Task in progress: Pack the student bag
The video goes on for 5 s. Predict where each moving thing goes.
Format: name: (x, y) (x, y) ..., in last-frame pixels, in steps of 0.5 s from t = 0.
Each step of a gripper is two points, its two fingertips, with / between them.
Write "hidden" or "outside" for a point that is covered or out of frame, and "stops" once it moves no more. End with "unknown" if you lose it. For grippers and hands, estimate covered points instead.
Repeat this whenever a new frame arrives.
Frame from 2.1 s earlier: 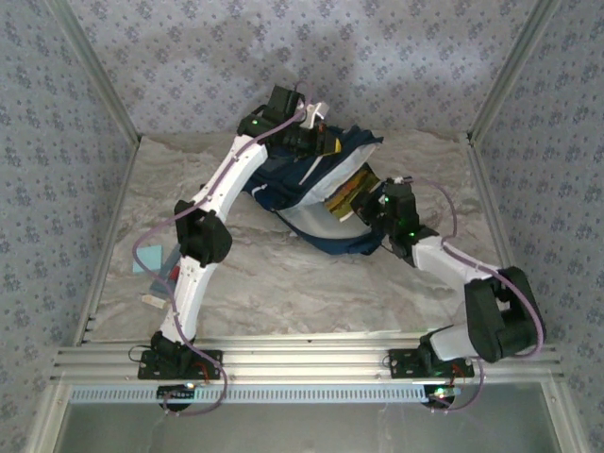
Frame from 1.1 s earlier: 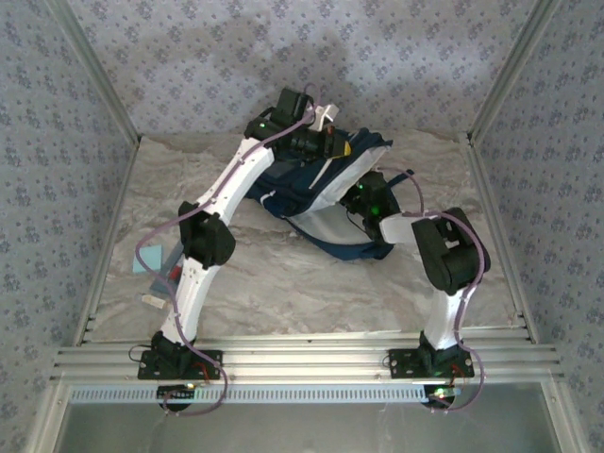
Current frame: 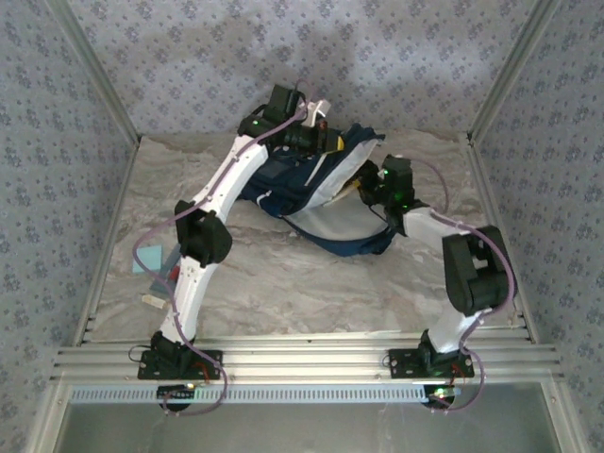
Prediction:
navy blue backpack: (318, 189) (316, 190) (315, 197) (318, 196) (319, 195) (315, 198) (312, 201) stops
left gripper: (343, 142)/(343, 148) (335, 140)/(335, 146) (335, 162)/(310, 179) (275, 194)/(248, 217) (279, 189)/(257, 210) (283, 178)/(268, 194) (286, 166)/(280, 178) (309, 174)/(307, 183) (339, 210)/(334, 214) (353, 222)/(347, 224) (343, 199)/(338, 202)
right gripper: (357, 171)/(355, 185) (375, 179)/(374, 190) (388, 202)/(388, 210) (390, 198)/(390, 206) (378, 194)/(377, 202) (375, 198)/(375, 207) (372, 201)/(372, 211) (376, 208)/(376, 217) (384, 212)/(384, 220) stops

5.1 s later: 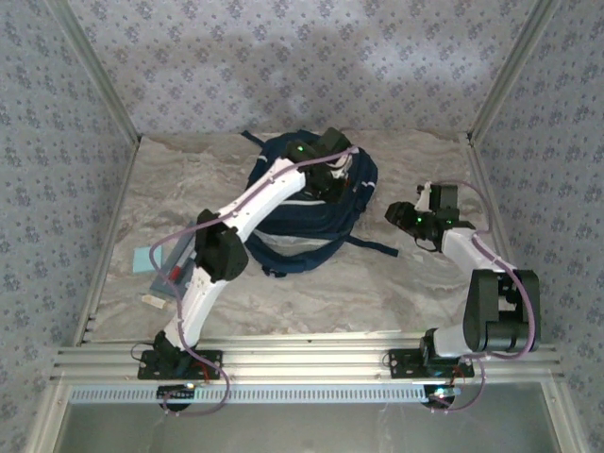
left gripper: (341, 194)/(336, 197) (338, 179)/(335, 184) (335, 165)/(333, 172) (336, 165)/(334, 172) (335, 165)/(333, 172) (337, 171)/(334, 177) (342, 184)/(339, 190) (345, 197)/(342, 201) (348, 203)/(344, 207) (348, 199)/(344, 203) (344, 189)/(331, 197)
right gripper: (387, 210)/(387, 218) (366, 209)/(366, 219) (350, 212)/(350, 224) (347, 208)/(348, 219) (347, 207)/(349, 218) (350, 216)/(352, 229) (348, 229)/(352, 242) (345, 237)/(349, 250) (335, 248)/(340, 261) (313, 264)/(320, 277) (297, 276)/(304, 288)

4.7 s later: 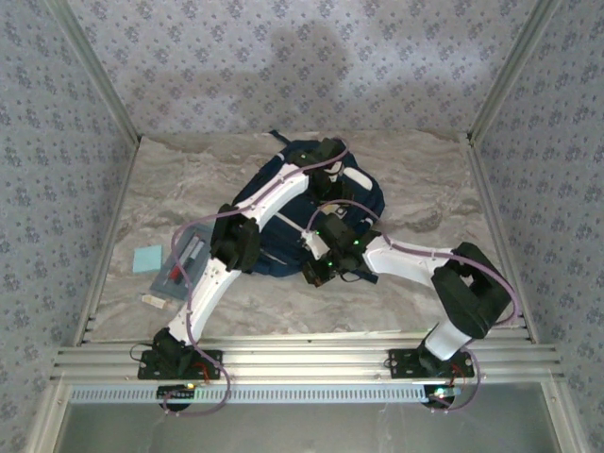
navy blue backpack: (306, 207) (301, 204) (299, 204) (300, 204) (298, 199) (295, 192) (294, 188) (296, 186) (297, 184) (301, 183) (306, 181)
left gripper: (348, 197)/(344, 202) (341, 183)/(323, 194) (326, 161)/(319, 173) (309, 198)/(306, 210) (305, 222)/(302, 234) (304, 241)/(301, 252) (303, 247)/(301, 258) (303, 246)/(301, 255) (302, 244)/(300, 253) (306, 241)/(304, 251) (310, 238)/(308, 249)
right gripper: (305, 271)/(312, 283) (293, 279)/(299, 291) (322, 245)/(324, 258) (326, 237)/(324, 249) (320, 232)/(319, 241) (315, 227)/(316, 233) (314, 222)/(316, 227) (317, 219)/(318, 223) (319, 215)/(320, 220) stops

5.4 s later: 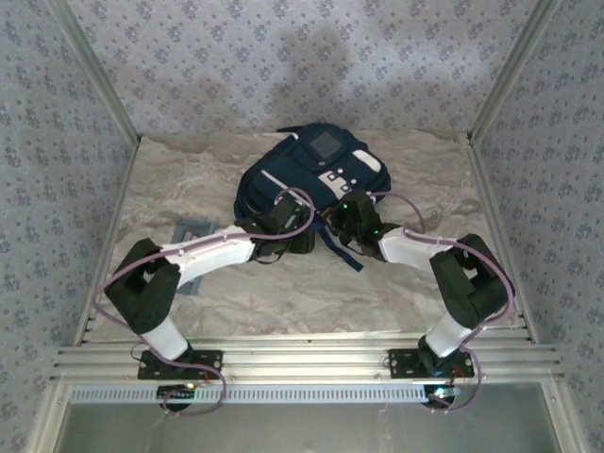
navy blue backpack: (310, 180) (309, 179) (309, 179) (320, 178) (328, 176) (334, 181) (344, 187) (344, 187) (344, 186) (346, 186) (332, 189)
left gripper: (314, 236)/(311, 247) (309, 237)/(307, 242) (309, 235)/(307, 239) (298, 232)/(296, 237) (295, 229)/(293, 235) (322, 226)/(321, 238) (353, 222)/(354, 238) (354, 221)/(355, 236) (341, 223)/(341, 237) (322, 222)/(321, 230) (333, 223)/(333, 234)
right gripper: (323, 213)/(324, 218) (324, 211)/(325, 216) (324, 209)/(325, 214) (338, 206)/(338, 211) (350, 203)/(351, 207) (359, 190)/(375, 214) (364, 207)/(384, 236) (360, 220)/(377, 246) (362, 221)/(365, 226) (373, 212)/(375, 217) (374, 191)/(376, 198)

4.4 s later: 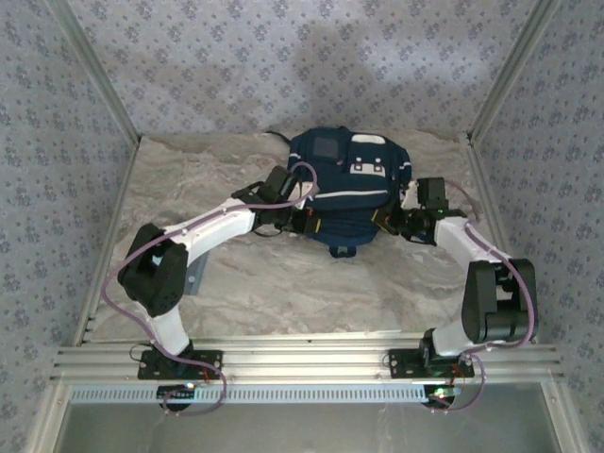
navy blue backpack: (348, 185) (335, 188) (322, 191) (320, 190) (316, 186) (315, 185) (321, 185) (314, 185) (310, 182) stops
left gripper: (320, 222)/(318, 229) (331, 223)/(331, 233) (341, 224)/(343, 237) (348, 220)/(350, 235) (348, 219)/(351, 234) (342, 227)/(341, 234) (314, 225)/(313, 231) (348, 230)/(349, 243) (351, 229)/(350, 241) (345, 228)/(344, 236) (334, 229)/(332, 235)
right gripper: (373, 216)/(375, 221) (374, 196)/(376, 202) (375, 175)/(377, 183) (369, 198)/(381, 220) (364, 219)/(376, 236) (367, 221)/(370, 226) (374, 219)/(377, 225) (364, 221)/(367, 226) (359, 219)/(362, 225) stops

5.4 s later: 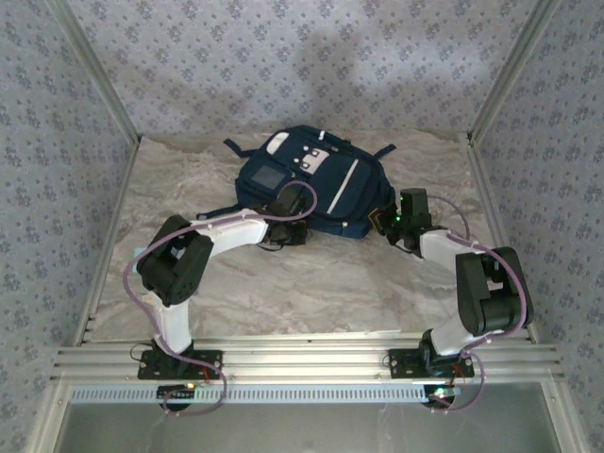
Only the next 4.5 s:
left gripper: (308, 230)/(306, 236) (337, 228)/(336, 243) (343, 228)/(341, 239) (338, 229)/(336, 236) (336, 227)/(334, 234) (343, 224)/(341, 234) (336, 226)/(334, 232) (314, 225)/(312, 232) (292, 220)/(291, 228) (281, 209)/(280, 220)
right gripper: (369, 215)/(372, 221) (360, 216)/(362, 222) (357, 215)/(360, 220) (356, 213)/(359, 219) (356, 212)/(359, 218) (356, 211)/(359, 217) (357, 210)/(360, 216) (362, 212)/(364, 217) (366, 210)/(371, 219) (368, 197)/(380, 225)

